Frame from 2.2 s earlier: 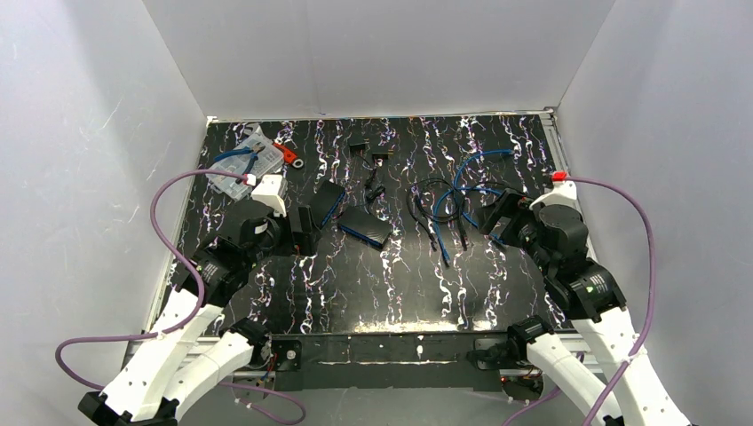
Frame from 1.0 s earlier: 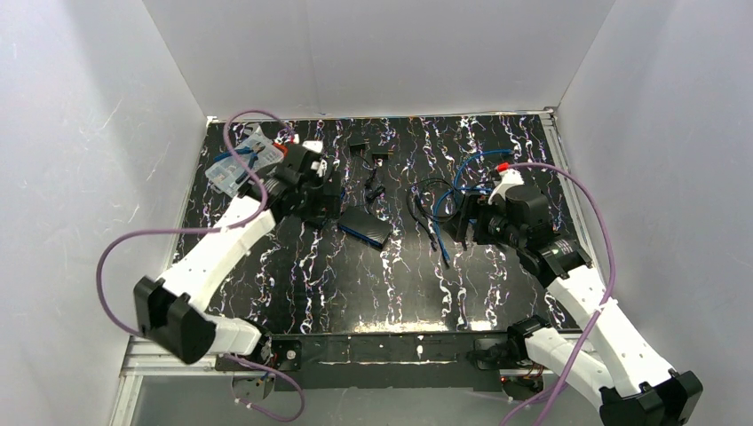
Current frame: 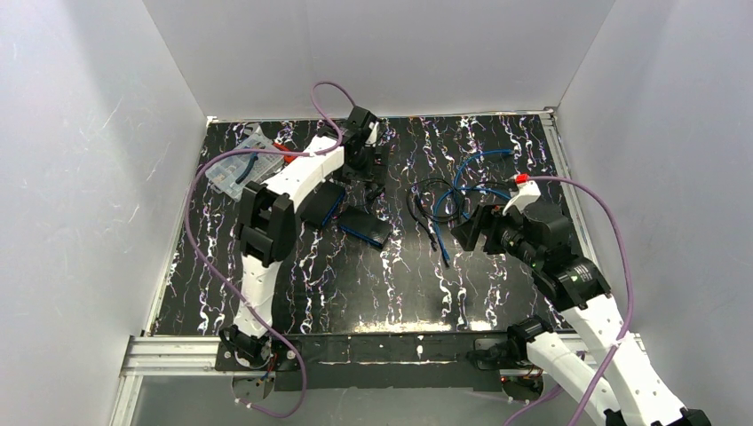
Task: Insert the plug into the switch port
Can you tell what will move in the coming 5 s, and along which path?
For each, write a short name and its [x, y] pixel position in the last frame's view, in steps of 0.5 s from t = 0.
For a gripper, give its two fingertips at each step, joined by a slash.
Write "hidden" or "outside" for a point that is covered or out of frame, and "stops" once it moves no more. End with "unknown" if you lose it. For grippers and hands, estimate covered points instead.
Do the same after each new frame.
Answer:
black power adapter with cord and plug: [364, 161] [364, 161] [364, 161] [363, 161] [359, 163] [355, 163] [352, 158] [345, 168] [353, 183] [375, 233] [376, 278]
robot's left gripper: [352, 181]/[380, 185] [354, 178]/[372, 180] [359, 180]/[372, 181] [366, 184]/[374, 185] [370, 184]/[370, 184] [363, 171]/[364, 171] [356, 152]/[357, 153] [348, 152]/[348, 152] [342, 152]/[343, 153] [358, 189]/[358, 189] [366, 248]/[366, 248]
robot's right gripper: [453, 227]/[480, 227] [453, 231]/[481, 231] [452, 233]/[479, 233] [451, 233]/[478, 234] [451, 233]/[478, 234] [447, 235]/[473, 236] [445, 228]/[471, 228] [446, 227]/[472, 226] [446, 226]/[472, 225] [440, 228]/[463, 220] [416, 259]/[428, 232]

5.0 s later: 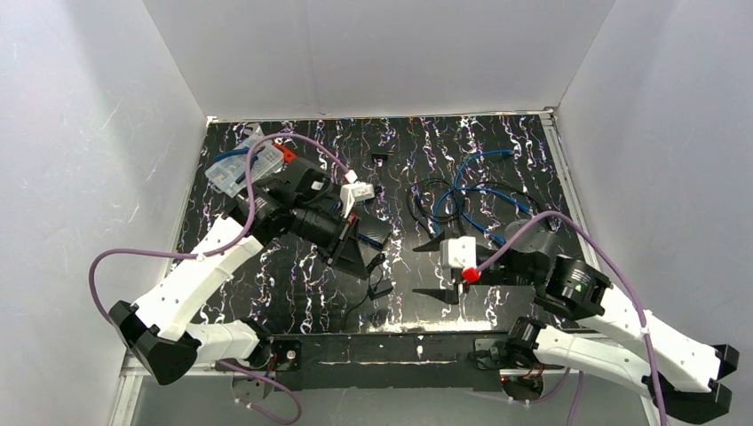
black power adapter with cord and plug: [376, 281] [376, 287] [376, 293] [377, 297] [385, 293] [406, 278] [408, 278] [404, 279] [407, 277] [406, 289] [400, 305]
robot's left gripper: [367, 276]/[367, 276] [371, 290]/[371, 291] [372, 295]/[372, 296] [372, 297]/[372, 297] [366, 281]/[377, 297] [357, 282]/[366, 303] [354, 293]/[360, 311] [355, 304]/[356, 308] [354, 308]/[354, 308] [359, 311]/[359, 311] [361, 314]/[361, 314]
robot's right gripper: [410, 289]/[411, 251] [392, 299]/[385, 262] [381, 294]/[376, 268] [377, 284]/[377, 283] [398, 276]/[398, 274] [415, 269]/[415, 268] [416, 266]/[416, 265] [415, 265]/[415, 263] [416, 265]/[416, 264] [409, 284]/[409, 281] [408, 306]/[408, 288]

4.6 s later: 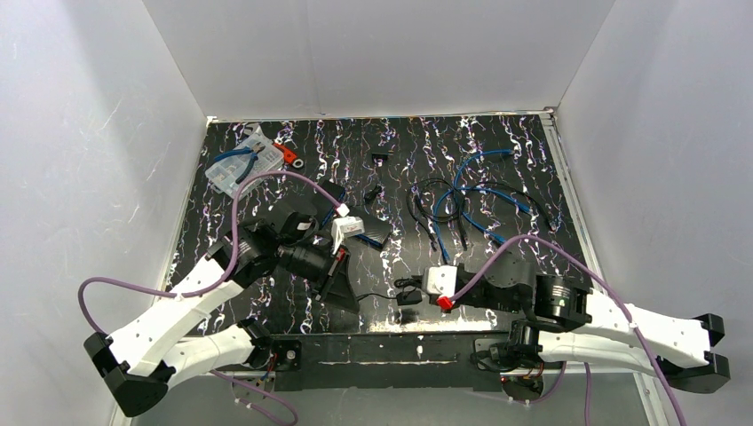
black power adapter with cord and plug: [405, 293] [398, 309] [399, 312] [400, 315] [401, 316] [401, 318] [402, 318] [402, 319] [404, 319] stops
robot's left gripper: [359, 310]/[359, 310] [361, 313]/[361, 313] [362, 316]/[362, 316] [363, 317]/[363, 317] [364, 317]/[364, 317] [364, 317]/[364, 317] [364, 318]/[364, 318] [355, 305]/[367, 318] [346, 276]/[369, 290] [336, 253]/[365, 255] [329, 222]/[360, 219]
robot's right gripper: [410, 281]/[410, 279] [408, 303]/[408, 287] [399, 306]/[397, 285] [382, 310]/[378, 289] [372, 313]/[368, 298] [367, 313]/[365, 303] [364, 307]/[364, 307] [372, 299]/[372, 299] [391, 290]/[391, 290] [406, 278]/[406, 278] [408, 272]/[408, 272]

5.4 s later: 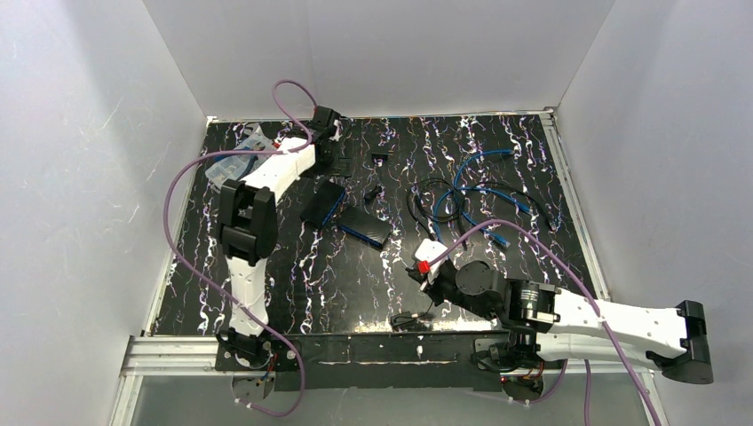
black network switch with blue ports: [324, 205] [324, 205] [324, 206] [321, 206] [321, 214] [326, 239] [341, 276] [349, 287] [354, 289] [358, 290] [361, 290]
robot's left gripper: [316, 176]/[346, 177] [319, 180]/[346, 189] [323, 189]/[346, 200] [325, 192]/[342, 200] [319, 168]/[338, 179] [339, 224]/[354, 240] [358, 268]/[368, 288] [372, 271]/[381, 290] [373, 269]/[386, 298] [371, 252]/[390, 280] [353, 309]/[379, 323]
robot's right gripper: [410, 271]/[410, 271] [410, 272]/[410, 272] [406, 276]/[406, 276] [405, 276]/[405, 276] [415, 271]/[415, 271] [430, 277]/[430, 277] [438, 288]/[438, 288] [444, 296]/[444, 296] [444, 296]/[444, 296] [445, 293]/[445, 293] [434, 288]/[434, 288]

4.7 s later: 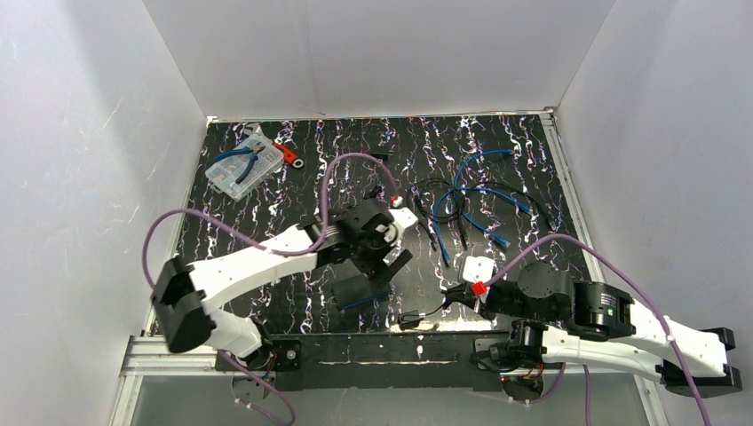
black power adapter with cord and plug: [419, 314] [418, 314] [418, 314] [420, 312] [440, 295] [466, 270] [456, 276] [448, 288] [443, 292] hidden hidden
black network switch with blue ports: [360, 291] [362, 289] [361, 289] [361, 283] [368, 274] stops
robot's left gripper: [369, 252]/[390, 279] [352, 316]/[379, 328] [360, 319]/[388, 326] [353, 300]/[382, 302] [354, 275]/[382, 274] [333, 272]/[363, 273] [326, 250]/[357, 249] [340, 249]/[368, 249] [344, 251]/[371, 253] stops
robot's right gripper: [445, 293]/[445, 293] [433, 288]/[433, 288] [422, 288]/[422, 288] [435, 263]/[435, 263] [458, 226]/[458, 226] [456, 214]/[456, 214] [423, 265]/[423, 265] [409, 282]/[409, 282] [404, 287]/[404, 287] [398, 286]/[398, 286] [396, 286]/[396, 286]

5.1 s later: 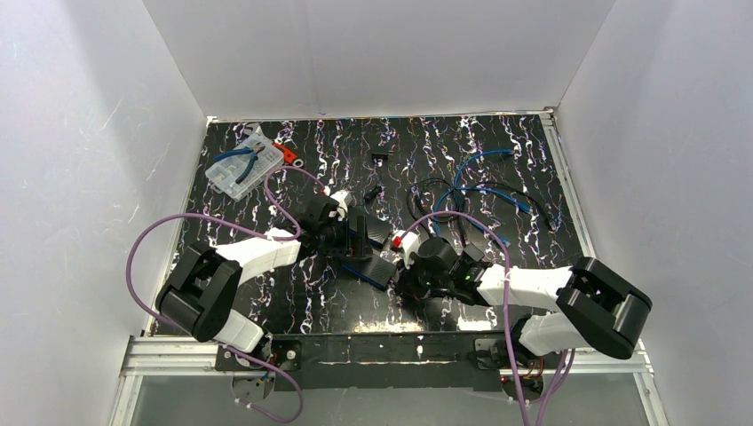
robot's left gripper: [347, 250]/[373, 253] [348, 250]/[374, 252] [349, 249]/[375, 251] [350, 248]/[375, 251] [350, 248]/[375, 251] [350, 248]/[375, 251] [350, 248]/[375, 252] [350, 249]/[375, 253] [351, 250]/[372, 255] [350, 255]/[370, 260] [346, 265]/[368, 272]

